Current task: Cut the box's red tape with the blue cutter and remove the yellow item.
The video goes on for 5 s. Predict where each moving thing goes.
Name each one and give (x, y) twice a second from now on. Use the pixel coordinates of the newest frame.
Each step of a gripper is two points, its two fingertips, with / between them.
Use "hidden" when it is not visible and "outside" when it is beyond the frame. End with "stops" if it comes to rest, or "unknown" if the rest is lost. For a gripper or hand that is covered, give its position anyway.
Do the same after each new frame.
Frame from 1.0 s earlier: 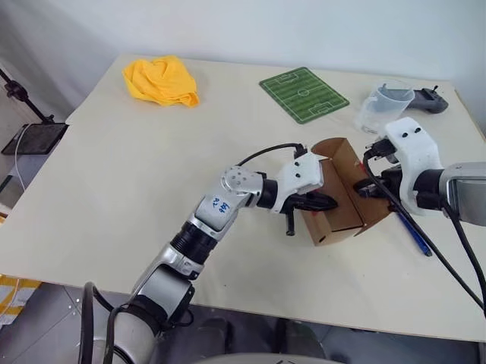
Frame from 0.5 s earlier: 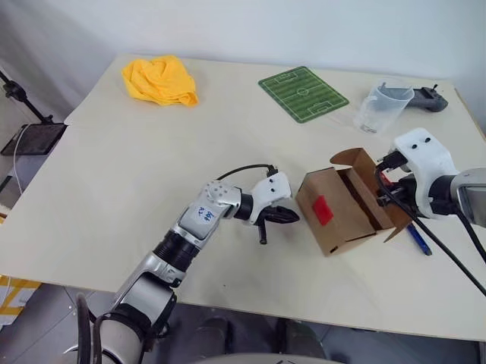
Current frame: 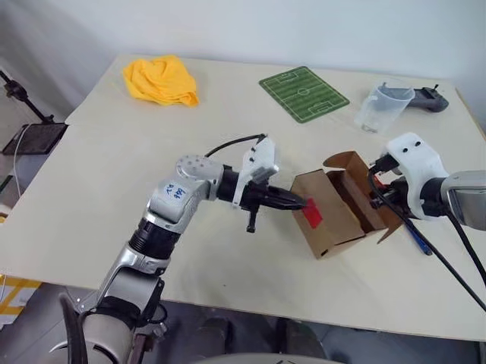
cardboard box with red tape: (345, 205) (346, 203) (347, 201) (339, 206) (326, 209) (330, 205) (335, 201) (336, 200) (336, 200) (346, 191) (296, 168)
yellow plush toy: hidden hidden (331, 214) (323, 217) (295, 216) (293, 217) (290, 218) (289, 218) (291, 218) (304, 206) (265, 176)
left gripper: (307, 202)/(307, 206) (311, 206)/(312, 210) (306, 210)/(307, 213) (289, 216)/(290, 219) (273, 224)/(274, 227) (220, 219)/(224, 233) (166, 213)/(174, 238) (232, 192)/(235, 225) (290, 201)/(284, 227) (308, 194)/(305, 209) (262, 166)/(264, 174)
right gripper: (370, 196)/(372, 203) (369, 193)/(372, 201) (372, 190)/(375, 199) (377, 198)/(379, 206) (358, 208)/(361, 216) (367, 198)/(365, 228) (375, 188)/(369, 240) (378, 190)/(371, 246) (377, 205)/(363, 257) (383, 208)/(361, 255) (372, 194)/(350, 239)

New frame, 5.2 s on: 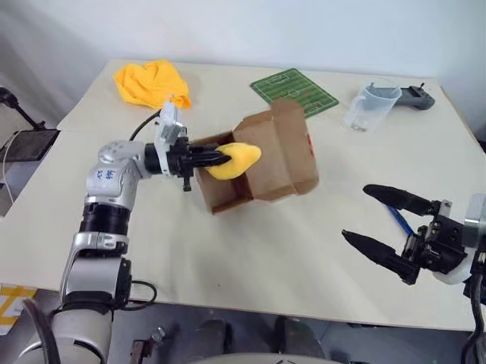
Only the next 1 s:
cardboard box with red tape: (258, 157) (245, 162) (251, 158)
yellow plush toy: (233, 161) (242, 148) (159, 202)
left gripper: (228, 154)/(232, 158) (235, 142)/(239, 146) (153, 196)/(163, 210)
right gripper: (362, 188)/(342, 232) (353, 186)/(336, 227) (309, 203)/(301, 250)

